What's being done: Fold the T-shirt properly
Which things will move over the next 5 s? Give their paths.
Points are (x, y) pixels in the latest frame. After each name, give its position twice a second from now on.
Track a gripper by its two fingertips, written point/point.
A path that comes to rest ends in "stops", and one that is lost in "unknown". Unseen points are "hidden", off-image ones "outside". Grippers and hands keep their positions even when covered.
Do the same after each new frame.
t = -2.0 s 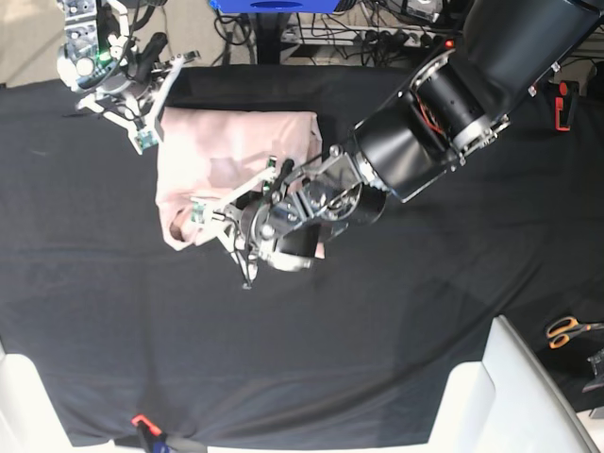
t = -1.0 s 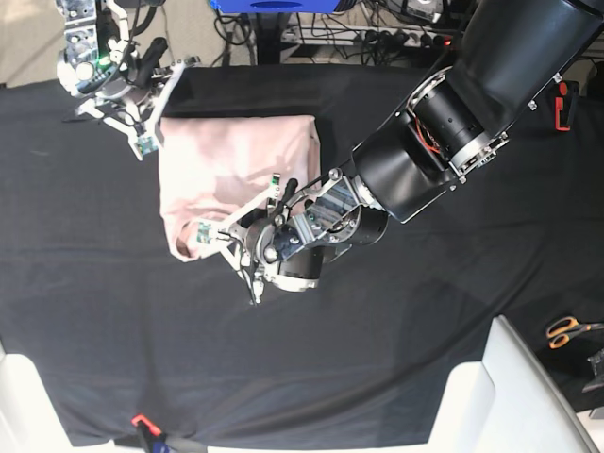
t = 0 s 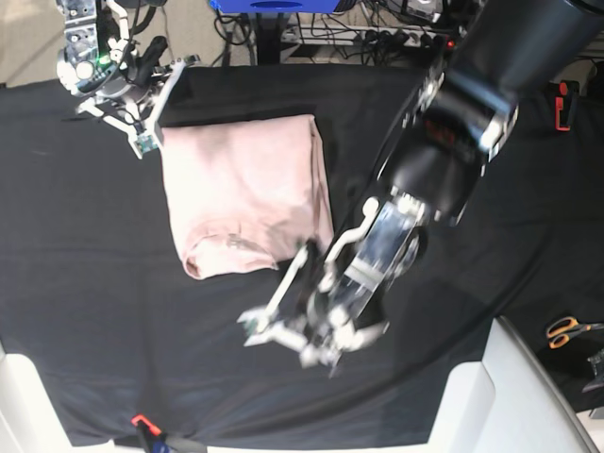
robot's left gripper: (298, 328)/(287, 287) (324, 318)/(323, 318) (335, 294)/(319, 290) (319, 280)/(297, 275) (314, 283)/(290, 278) (302, 276)/(279, 271) (288, 274)/(286, 274) (299, 277)/(297, 276) (319, 285)/(317, 285) (336, 275)/(334, 275) (316, 276)/(314, 276)

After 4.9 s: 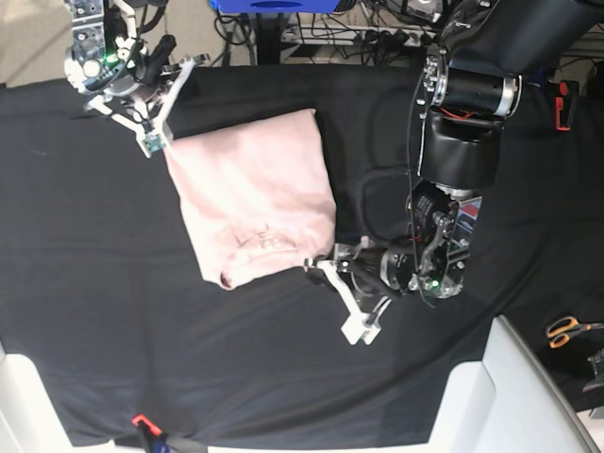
robot's left gripper: (316, 275)/(313, 275) (349, 285)/(331, 282) (301, 306)/(300, 305) (246, 199)/(245, 198) (261, 162)/(260, 161) (274, 136)/(274, 135) (283, 158)/(282, 158) (313, 149)/(313, 149) (293, 170)/(292, 170) (307, 149)/(307, 148) (338, 162)/(338, 162)
robot's right gripper: (171, 106)/(171, 106) (170, 107)/(170, 107) (171, 127)/(170, 128) (187, 166)/(187, 166) (186, 166)/(185, 166) (185, 166)/(184, 167) (185, 166)/(184, 166) (186, 160)/(185, 160) (194, 169)/(193, 169) (221, 150)/(220, 151) (200, 160)/(200, 160)

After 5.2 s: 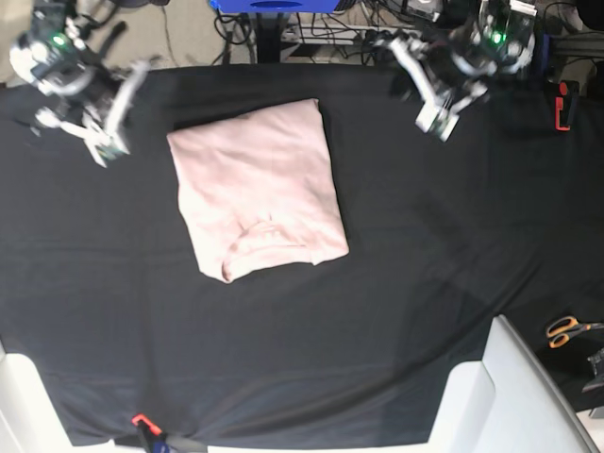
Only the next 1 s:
robot's left gripper: (395, 97)/(394, 97) outside outside
robot's right gripper: (128, 131)/(128, 131) outside outside

